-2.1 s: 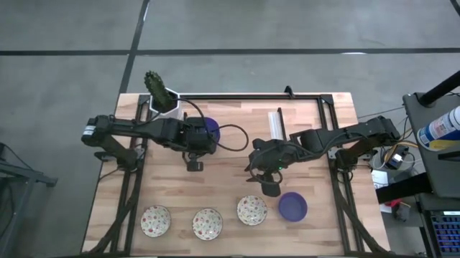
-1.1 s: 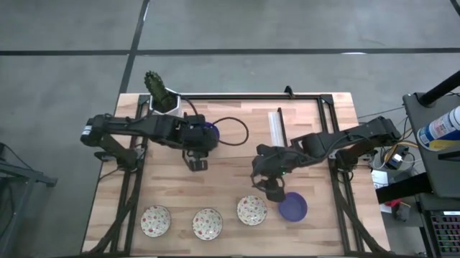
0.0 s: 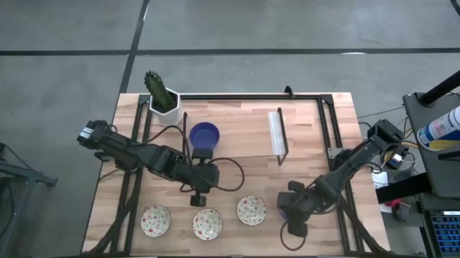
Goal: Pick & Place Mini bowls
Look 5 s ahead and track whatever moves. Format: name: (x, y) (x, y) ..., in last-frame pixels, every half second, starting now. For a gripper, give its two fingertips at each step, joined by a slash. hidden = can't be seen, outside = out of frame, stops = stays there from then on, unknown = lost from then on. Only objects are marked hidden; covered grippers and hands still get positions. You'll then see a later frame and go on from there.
blue plastic bowl: (293, 206) (293, 207) (293, 207) (294, 207) (282, 219) (267, 229) (255, 232) (249, 227) (244, 221) (238, 221) (236, 191)
robot's left gripper: (218, 177)/(217, 184) (219, 177)/(218, 184) (219, 177)/(218, 184) (219, 177)/(218, 184) (228, 192)/(225, 200) (235, 207)/(230, 214) (236, 211)/(231, 218) (237, 210)/(231, 217) (228, 220)/(224, 224) (222, 222)/(222, 222) (223, 202)/(223, 202)
robot's right gripper: (285, 218)/(285, 211) (291, 226)/(291, 220) (293, 225)/(294, 220) (293, 223)/(293, 223) (285, 236)/(285, 236) (275, 251)/(275, 251) (271, 252)/(271, 252) (263, 234)/(263, 234) (259, 228)/(259, 228) (257, 226)/(252, 222) (259, 212)/(248, 199)

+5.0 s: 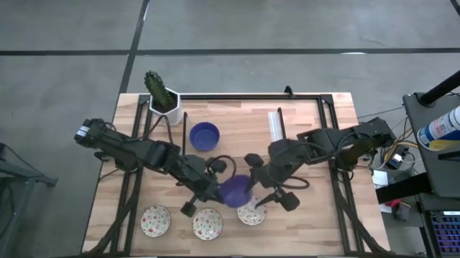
blue plastic bowl: (236, 191) (216, 147) (206, 129) (204, 130) (203, 132) stops
robot's left gripper: (223, 202)/(223, 202) (213, 154)/(213, 154) (207, 141)/(207, 141) (204, 144)/(204, 144) (203, 143)/(203, 144) (206, 139)/(206, 144) (205, 138)/(205, 142) (206, 140)/(206, 145) (208, 136)/(208, 140) (214, 155)/(213, 160) (210, 186)/(208, 191)

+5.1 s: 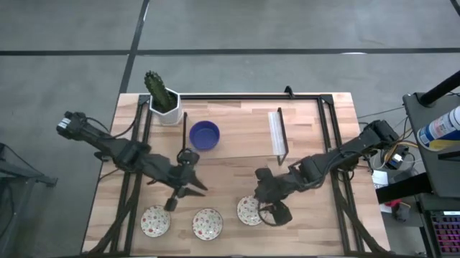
white floral mini bowl: (252, 210) (252, 210) (252, 210) (252, 210) (252, 205) (253, 200) (253, 190) (253, 171) (250, 147) (249, 138) (250, 135)
robot's left gripper: (207, 189)/(205, 194) (197, 194)/(195, 199) (196, 185)/(194, 190) stops
robot's right gripper: (259, 210)/(254, 199) (263, 220)/(258, 209) (264, 225)/(259, 214) (263, 221)/(259, 214) (260, 216)/(259, 215) (260, 215)/(260, 215) (258, 208)/(257, 208) (258, 186)/(258, 186) (253, 162)/(253, 162) (253, 152)/(253, 152) (252, 143)/(252, 142)

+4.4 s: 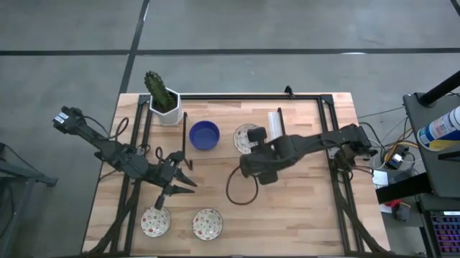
white floral mini bowl: (249, 139) (250, 135) (251, 132) stops
robot's left gripper: (196, 186)/(195, 191) (196, 186)/(194, 191) (196, 186)/(194, 191) (196, 186)/(195, 191) (196, 186)/(195, 191) (196, 186)/(195, 191) (197, 187)/(195, 192) (197, 201)/(195, 205) (196, 224)/(194, 229) (197, 234)/(195, 238) (197, 231)/(194, 235)
robot's right gripper: (253, 153)/(253, 153) (253, 143)/(253, 143) (253, 143)/(253, 143) (255, 143)/(255, 142) (256, 143)/(256, 143) (256, 145)/(255, 140) (250, 152)/(249, 145) (244, 174)/(242, 168) (237, 191)/(235, 185) (235, 200)/(233, 195) (233, 200)/(232, 196)

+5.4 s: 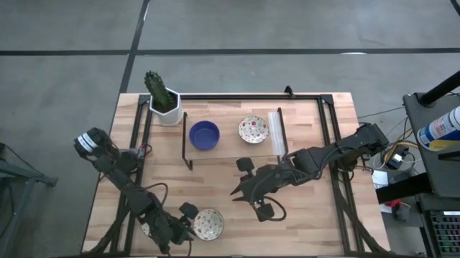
white floral mini bowl: (208, 224) (209, 224) (209, 223) (210, 218) (210, 213) (210, 213) (211, 213) (211, 213) (214, 212) (222, 199) (231, 173)
robot's left gripper: (195, 236)/(192, 240) (196, 229)/(194, 233) (197, 225)/(195, 229) (199, 222)/(196, 225) (200, 223)/(200, 223) (202, 225)/(202, 225) (200, 223)/(200, 223) (200, 225)/(200, 225) (201, 221)/(201, 221) (207, 210)/(205, 216) (208, 197)/(208, 205)
robot's right gripper: (233, 200)/(231, 196) (233, 200)/(231, 196) (233, 200)/(232, 196) (233, 200)/(232, 196) (234, 203)/(233, 199) (233, 216)/(231, 212) (230, 228)/(224, 218) (225, 224)/(220, 215) (225, 223)/(225, 222) (228, 212)/(228, 212) (234, 190)/(234, 190)

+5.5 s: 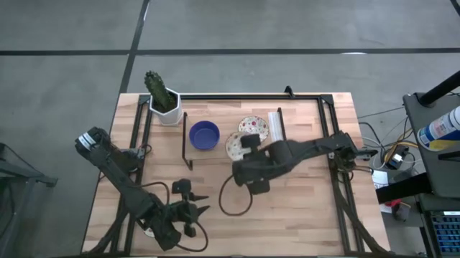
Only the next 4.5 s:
white floral mini bowl: (241, 147) (248, 130) (252, 122) (254, 125) (254, 125) hidden (254, 126) stops
robot's left gripper: (208, 197)/(209, 206) (210, 204)/(211, 212) (210, 205)/(211, 213) (210, 205)/(211, 213) (210, 205)/(211, 213) (210, 205)/(211, 213) (210, 205)/(210, 214) (206, 206)/(207, 215) (181, 220)/(182, 228) (165, 233)/(167, 240)
robot's right gripper: (244, 162)/(244, 162) (248, 138)/(248, 138) (251, 137)/(251, 137) (253, 139)/(253, 138) (251, 140)/(252, 135) (253, 135)/(254, 130) (254, 138)/(255, 134) (254, 139)/(255, 135) (246, 155)/(246, 152) (246, 166)/(245, 163)

